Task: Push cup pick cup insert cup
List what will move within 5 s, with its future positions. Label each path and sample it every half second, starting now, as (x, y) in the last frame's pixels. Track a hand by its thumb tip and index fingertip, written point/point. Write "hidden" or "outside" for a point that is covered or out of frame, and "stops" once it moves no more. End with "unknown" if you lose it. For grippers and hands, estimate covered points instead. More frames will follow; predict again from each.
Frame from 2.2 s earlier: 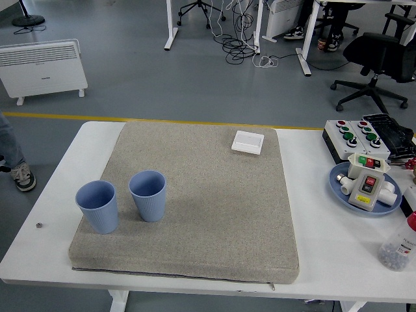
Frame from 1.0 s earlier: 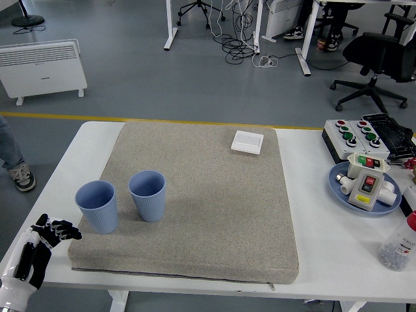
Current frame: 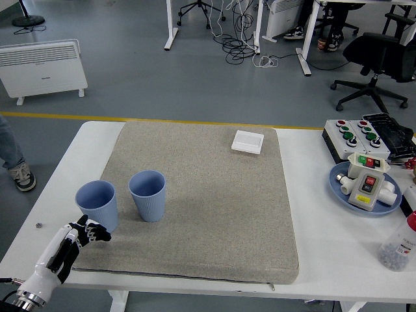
blue ribbed cup: (98, 207) (98, 207) (98, 203) (98, 200) (100, 195) (103, 188) (104, 185) (106, 181) (108, 176) (109, 174) (109, 173)
black and white robot hand: (86, 216)/(110, 237) (95, 215)/(115, 237) (92, 210)/(112, 231) (91, 207)/(111, 228) (94, 201)/(114, 221) (96, 193)/(115, 213) (99, 190)/(117, 210) (102, 185)/(120, 205) (103, 178)/(121, 198) (108, 175)/(125, 195) (109, 173)/(126, 193)

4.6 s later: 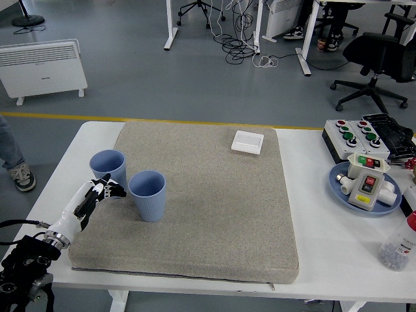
blue ribbed cup: (148, 196) (148, 196) (148, 196) (148, 196) (148, 196) (148, 196) (148, 196) (147, 196) (149, 197) (140, 160) (121, 132)
black and white robot hand: (109, 174)/(125, 194) (109, 172)/(126, 192) (81, 163)/(102, 182) (117, 149)/(130, 149) (151, 183)/(158, 157) (168, 209)/(173, 165) (155, 214)/(171, 172) (145, 209)/(168, 175) (147, 209)/(170, 174) (138, 173)/(161, 135) (120, 146)/(141, 106)

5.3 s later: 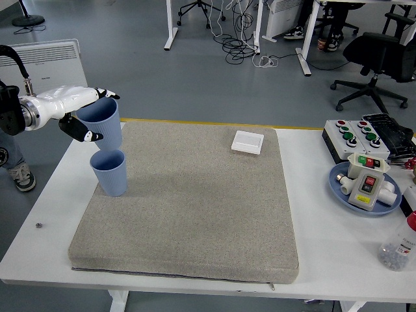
blue ribbed cup: (101, 123) (104, 135) (100, 139) (99, 143) (98, 144) (108, 166) stops
black and white robot hand: (102, 136)/(120, 97) (105, 148)/(122, 109) (101, 151)/(117, 114) (100, 156)/(116, 119) (99, 157)/(115, 120) (110, 162)/(116, 120) (115, 155)/(119, 109) (59, 130)/(63, 86) (0, 114)/(6, 74) outside (0, 187)/(28, 140)

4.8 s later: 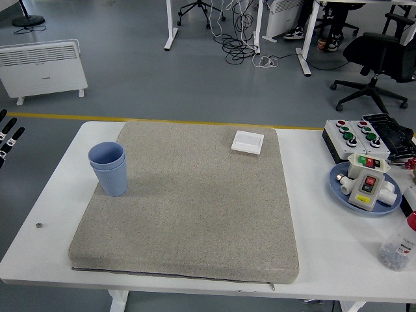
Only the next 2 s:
black and white robot hand: (0, 179)/(23, 129) (1, 198)/(33, 154) (8, 211)/(40, 172) (2, 211)/(34, 171) (0, 209)/(25, 169)

